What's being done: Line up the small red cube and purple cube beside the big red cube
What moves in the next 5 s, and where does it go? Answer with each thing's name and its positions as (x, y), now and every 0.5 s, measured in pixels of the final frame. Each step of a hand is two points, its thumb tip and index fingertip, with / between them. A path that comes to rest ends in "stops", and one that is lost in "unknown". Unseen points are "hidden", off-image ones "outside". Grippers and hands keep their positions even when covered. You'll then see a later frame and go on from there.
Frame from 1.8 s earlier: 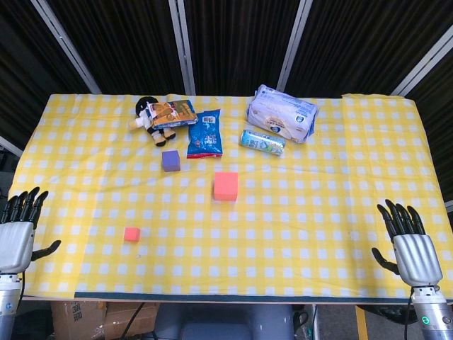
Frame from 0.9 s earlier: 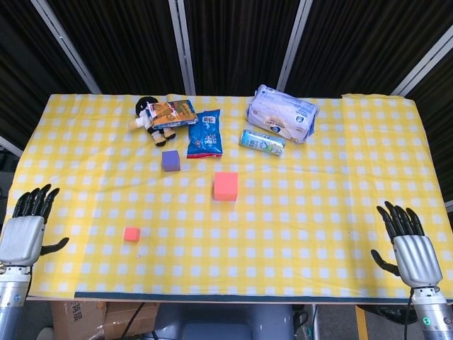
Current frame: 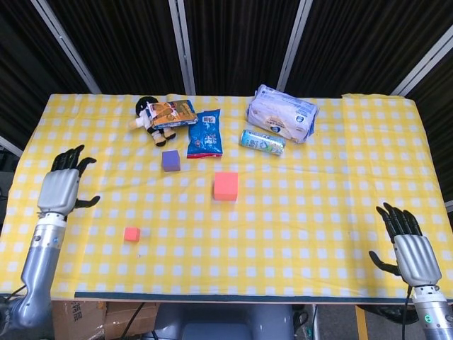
purple cube: (171, 161) (171, 161) (171, 161) (171, 161) (171, 162) (181, 167) (193, 177) (199, 187) (202, 187) stops
left robot hand: (98, 197)/(96, 161) (147, 169)/(147, 142) (167, 170)/(167, 145) (172, 170)/(174, 142) (172, 172)/(173, 149) (181, 176)/(183, 155) (192, 186)/(195, 166) (197, 195)/(202, 175) (200, 194)/(204, 175) (202, 196)/(207, 174) (197, 200)/(203, 175)
right robot hand: (370, 252)/(377, 208) (371, 252)/(379, 208) (372, 252)/(381, 207) (373, 252)/(383, 207) stops

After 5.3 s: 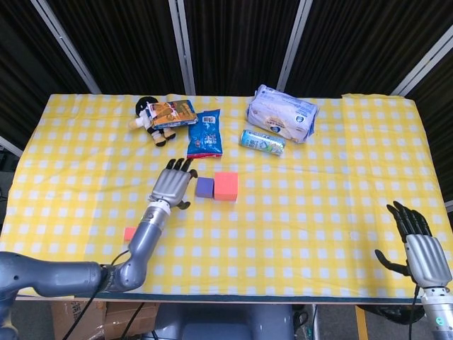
small red cube: (132, 234) (132, 234) (132, 234) (132, 233) (134, 229) (144, 201) (171, 186) (184, 186) (188, 186) stops
left robot hand: (189, 203)/(196, 177) (144, 228)/(149, 205) (125, 244)/(130, 222) (126, 243)/(130, 225) (128, 237)/(130, 222) (139, 208)/(140, 193) (166, 193)/(168, 179) (179, 192)/(180, 178) (183, 192)/(185, 178) (186, 195)/(188, 177) (178, 197)/(183, 181)

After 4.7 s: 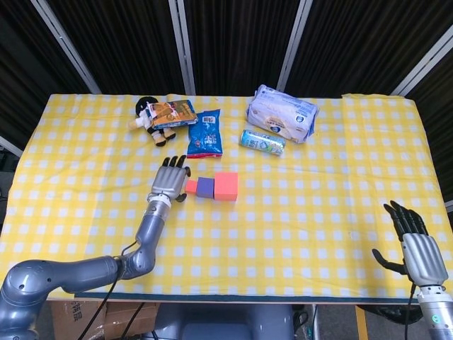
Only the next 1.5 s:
left robot hand: (185, 195)/(189, 176) (174, 199)/(178, 184) (176, 201)/(180, 187) (183, 202)/(189, 189)

